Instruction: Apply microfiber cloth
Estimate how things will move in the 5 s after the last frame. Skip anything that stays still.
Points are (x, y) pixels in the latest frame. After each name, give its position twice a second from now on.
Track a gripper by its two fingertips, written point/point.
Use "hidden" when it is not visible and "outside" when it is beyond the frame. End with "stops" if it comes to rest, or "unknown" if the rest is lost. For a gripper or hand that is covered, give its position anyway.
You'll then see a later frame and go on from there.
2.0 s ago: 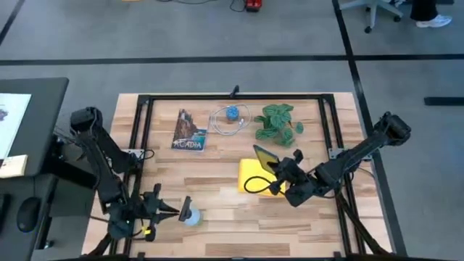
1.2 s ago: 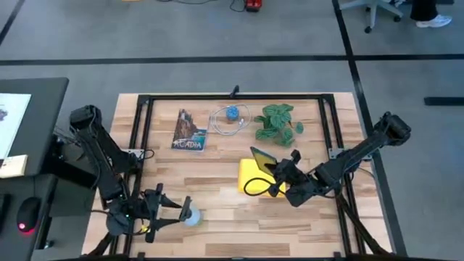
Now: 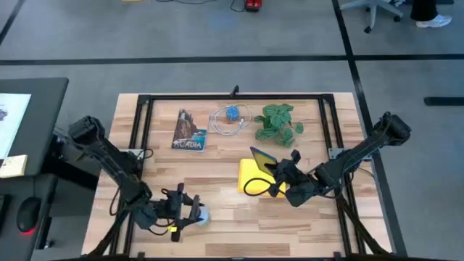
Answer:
spray bottle: (201, 212) (207, 211) (215, 206) (214, 201) (212, 198) (211, 196) (211, 196) (212, 195) (212, 195) (213, 194) (216, 193)
left gripper: (204, 204)/(202, 220) (216, 207)/(212, 219) (223, 204)/(218, 215) (224, 197)/(219, 210) (218, 193)/(214, 205) (212, 188)/(208, 200) (218, 182)/(210, 199) (224, 182)/(216, 201) (226, 183)/(219, 202) (227, 185)/(221, 202) (230, 186)/(224, 202)

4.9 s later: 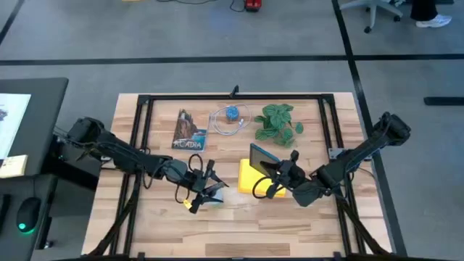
spray bottle: (215, 193) (219, 192) (220, 191) (217, 190) (208, 188) (201, 186) stops
smartphone: (265, 160) (265, 161) (265, 161) (265, 163) (265, 166) (265, 169) stops
left gripper: (229, 186)/(223, 202) (232, 186)/(228, 202) (232, 187)/(229, 198) (227, 185)/(224, 194) (213, 178)/(210, 189) (203, 171)/(200, 182) (196, 159)/(195, 171) (190, 148)/(190, 161) (186, 156)/(186, 169) (182, 185)/(182, 195) (194, 208)/(196, 216)
right gripper: (260, 162)/(263, 160) (260, 162)/(263, 160) (260, 163)/(263, 161) (262, 165)/(264, 163) (264, 169)/(266, 167) stops

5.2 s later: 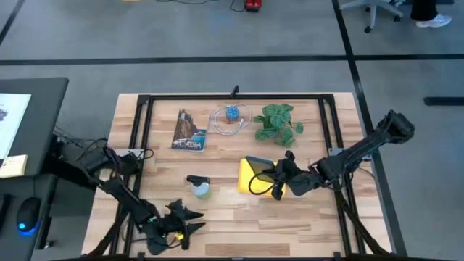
spray bottle: (200, 186) (200, 179) (198, 171) (197, 165) (197, 165) (197, 164) (198, 164) (198, 164) (199, 164) (195, 165) (186, 165)
left gripper: (204, 215)/(206, 223) (206, 193)/(211, 199) (203, 189)/(208, 196) (204, 194)/(208, 201) (220, 197)/(223, 207) (231, 191)/(233, 203) (238, 180)/(239, 193) (244, 168)/(245, 183) (245, 162)/(245, 178) (228, 171)/(228, 181) (220, 175)/(220, 183)

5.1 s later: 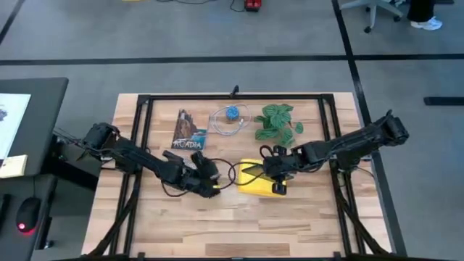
smartphone: (259, 172) (257, 172) (257, 172) (257, 173) (256, 172) (255, 171) (253, 170) (242, 163) (232, 157) (236, 165) (240, 172)
yellow microfiber cloth: (262, 178) (262, 178) (262, 178) (262, 178) (262, 178) (262, 178) (262, 178) (261, 178) (260, 177) (256, 175) (251, 172)
left gripper: (220, 175)/(220, 183) (242, 165)/(244, 181) (251, 166)/(251, 179) (256, 167)/(255, 177) (254, 168)/(253, 177) (249, 169)/(248, 175) (244, 170)/(243, 174) (229, 165)/(229, 168) (217, 161)/(217, 164) (222, 166)/(222, 169) (226, 170)/(226, 173)

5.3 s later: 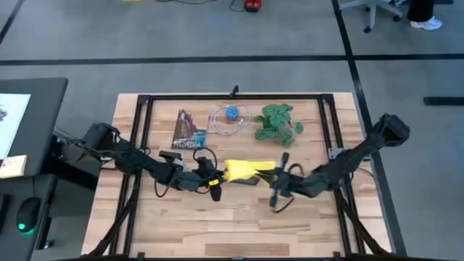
smartphone: (243, 176) (244, 172) (246, 167) (246, 164) (246, 164) (245, 165) (246, 162) (252, 160) stops
yellow microfiber cloth: (249, 170) (251, 170) (253, 169) (251, 168) (244, 168) (242, 168) (241, 164) (260, 177) (253, 172) (249, 168) (246, 165)
left gripper: (229, 173)/(229, 176) (232, 172)/(232, 174) (235, 170)/(235, 173) (236, 169)/(236, 172) (235, 169)/(235, 172) (234, 170)/(234, 172) (235, 167)/(235, 170) stops
right gripper: (255, 174)/(256, 170) (255, 171)/(256, 168) (255, 169)/(257, 166) (252, 167)/(254, 164) (246, 167)/(248, 165) (244, 167)/(246, 164) (244, 159)/(246, 156) (260, 176)/(262, 173) (250, 169)/(253, 167) (247, 165)/(250, 162) (244, 159)/(247, 157)

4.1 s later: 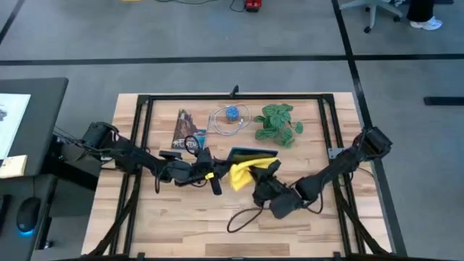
smartphone: (252, 157) (251, 157) (251, 158) (250, 164) (251, 173) (247, 172) (245, 172) (246, 171) (237, 165) (224, 157) (225, 157)
yellow microfiber cloth: (252, 171) (249, 167) (249, 165) (265, 168) (284, 169) (273, 164) (252, 167) (261, 177) (256, 178) (244, 177) (244, 180)
left gripper: (235, 163)/(235, 166) (235, 164)/(235, 166) (235, 164)/(235, 167) (236, 168)/(236, 171) (235, 172)/(235, 175) (234, 171)/(234, 174) (234, 172)/(234, 175) (235, 172)/(235, 175) (222, 167)/(222, 169) (206, 160)/(206, 163) (206, 160)/(206, 163)
right gripper: (249, 169)/(252, 166) (246, 164)/(249, 161) (247, 160)/(250, 157) (262, 164)/(265, 162) (275, 168)/(278, 166) (268, 165)/(271, 163) (246, 167)/(249, 165) (257, 177)/(259, 174) (253, 178)/(255, 175) (244, 176)/(244, 174) (255, 177)/(255, 167)

